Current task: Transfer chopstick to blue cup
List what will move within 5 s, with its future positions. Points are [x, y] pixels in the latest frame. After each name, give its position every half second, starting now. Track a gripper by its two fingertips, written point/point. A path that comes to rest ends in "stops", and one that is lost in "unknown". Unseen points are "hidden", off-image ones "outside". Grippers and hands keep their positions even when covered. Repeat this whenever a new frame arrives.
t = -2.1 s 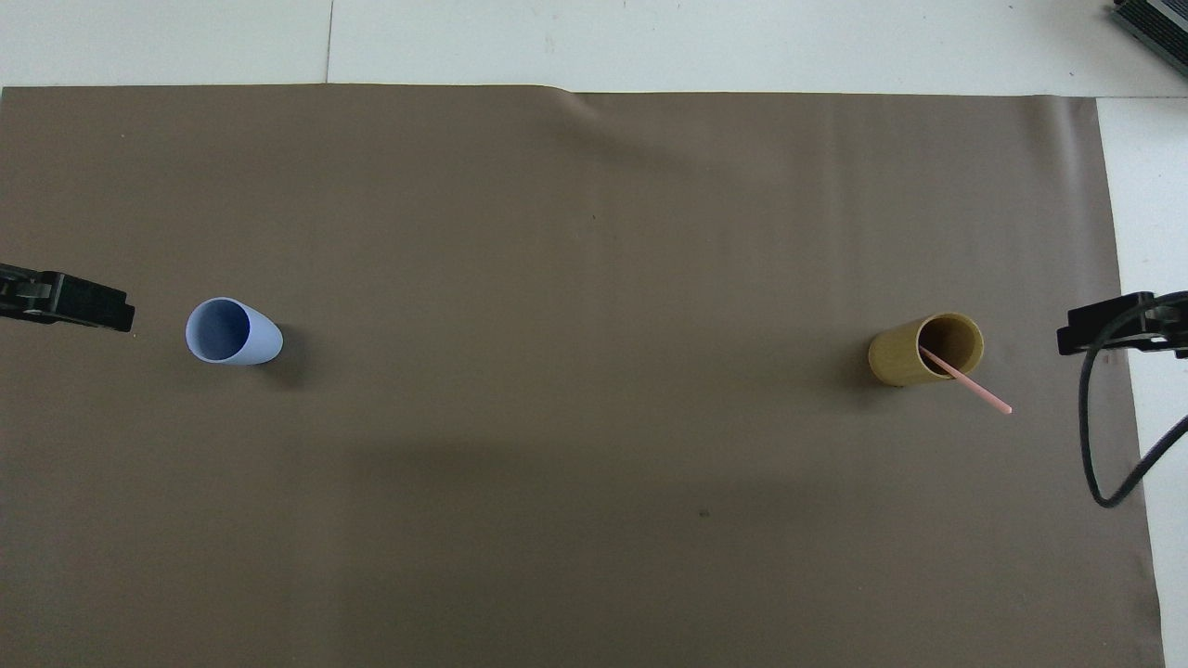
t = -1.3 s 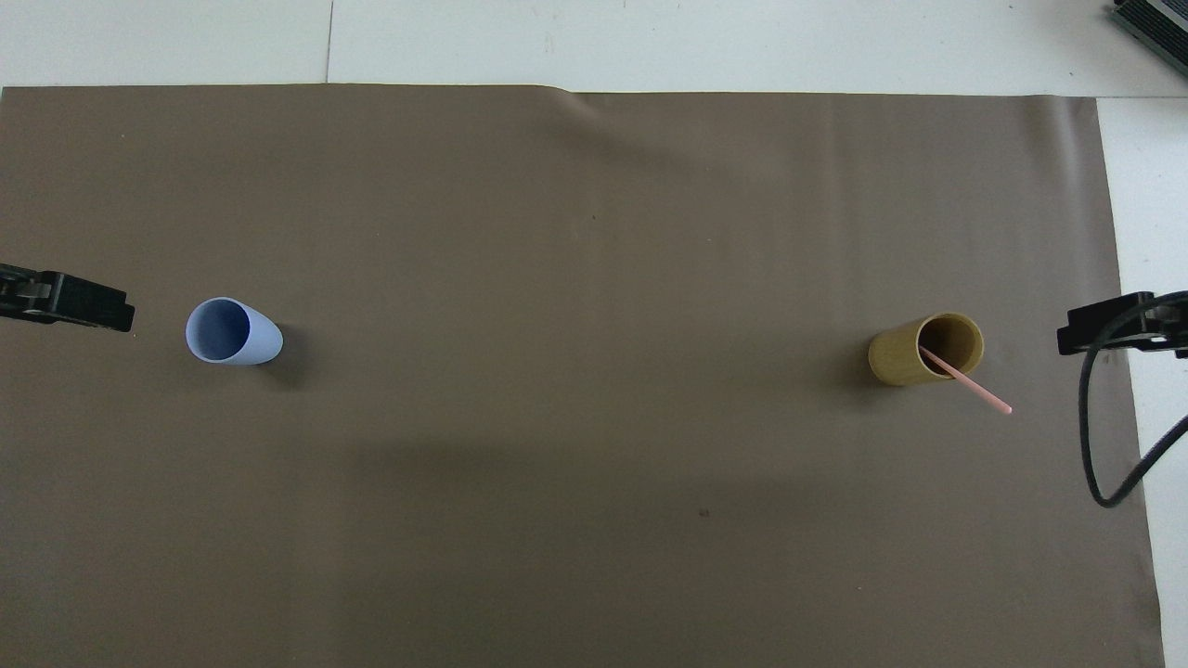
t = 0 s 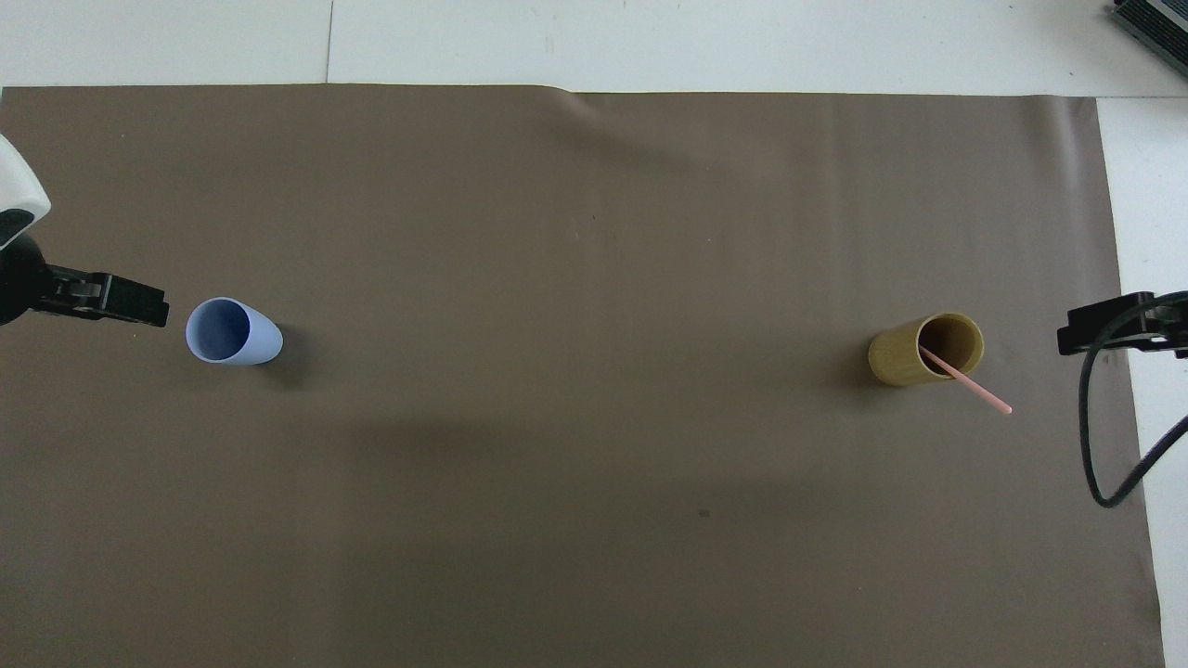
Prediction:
blue cup: [234, 332] [234, 332] [235, 332] [238, 332] [245, 331] [295, 334] [478, 371] [551, 412] [566, 423] stops
robot's left gripper: [150, 311]/[49, 301] [166, 307]/[79, 304] [204, 321]/[132, 321] [222, 332]/[178, 332] [211, 332]/[209, 332] [263, 329]/[260, 329] [452, 374]/[449, 374] [535, 413]/[532, 413] [560, 401]/[503, 406] [466, 381]/[387, 388] [318, 308]/[232, 314]
robot's right gripper: [1177, 344]/[1067, 342] [1177, 344]/[1067, 342] [1177, 344]/[1067, 342] [1177, 344]/[1067, 342] [1177, 344]/[1067, 342] [1177, 344]/[1067, 342] [1177, 344]/[1067, 342] [1177, 344]/[1067, 342] outside/[1080, 353] [1102, 376]/[1007, 377] [1041, 383]/[965, 398]

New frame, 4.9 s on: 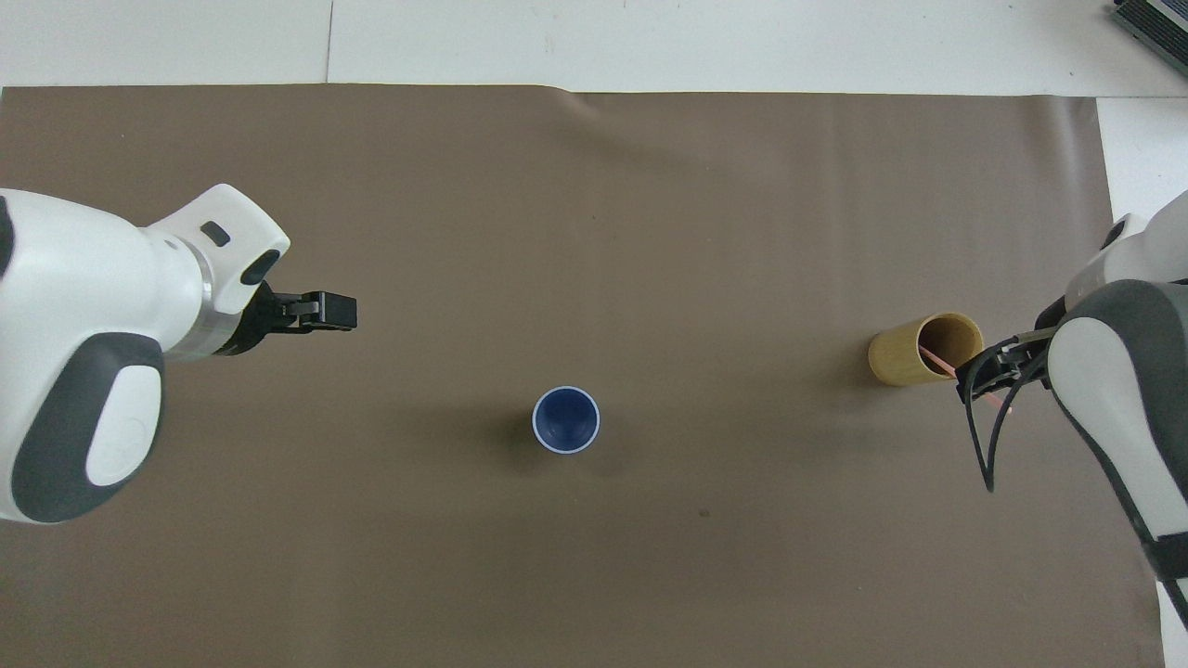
pink chopstick: [962, 377] [962, 377] [960, 373] [964, 375] [1001, 377] [982, 384] [794, 383] [630, 415] [559, 448] [560, 471] [553, 457]
robot's left gripper: [339, 317]/[254, 323] [169, 279]/[62, 280] [110, 282]/outside [83, 318]/outside [84, 337]/outside stops
robot's right gripper: [1043, 379]/[965, 392] [1033, 411]/[966, 428] [1000, 424]/[990, 427] [1003, 428]/[1000, 428] [1064, 443]/[1061, 444] [1099, 474]/[1096, 474] [814, 472]/[811, 472] [591, 507]/[588, 506] [531, 527]/[528, 526] [542, 550]/[539, 549] [529, 518]/[527, 516]

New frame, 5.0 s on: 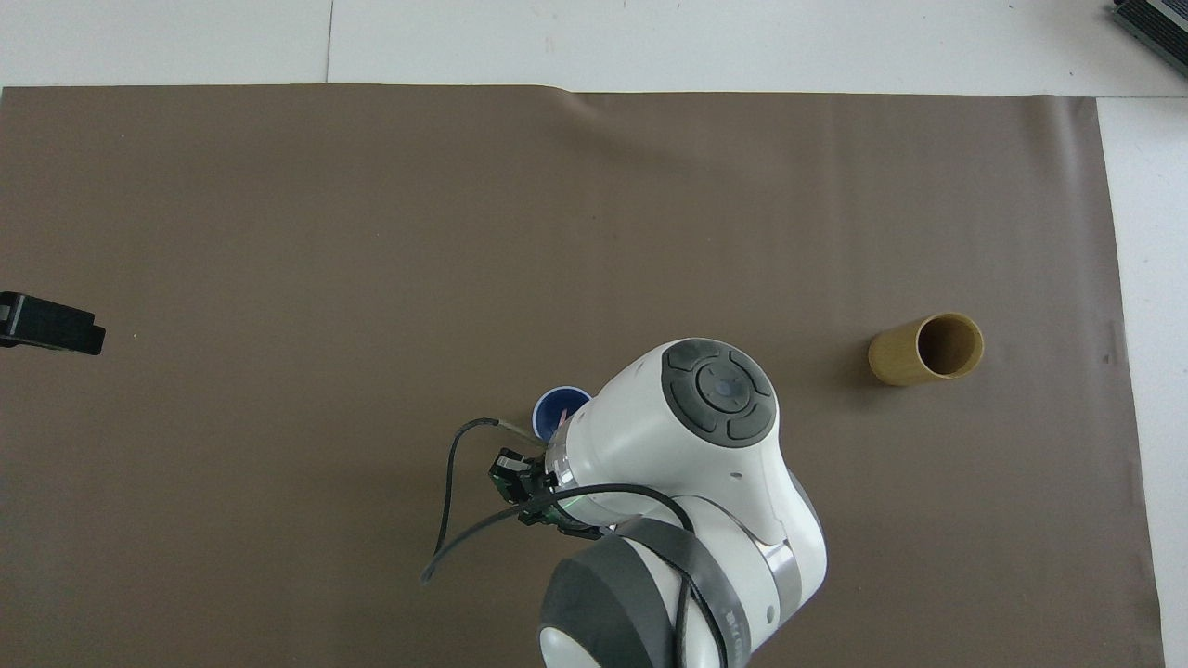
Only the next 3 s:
robot's right gripper: [529, 516]/[527, 515] [561, 498]/[521, 477] [684, 394]/[606, 371] [863, 314]/[775, 304] [1027, 322]/[923, 311] [1115, 331]/[1004, 313] [1168, 320]/[1059, 321]

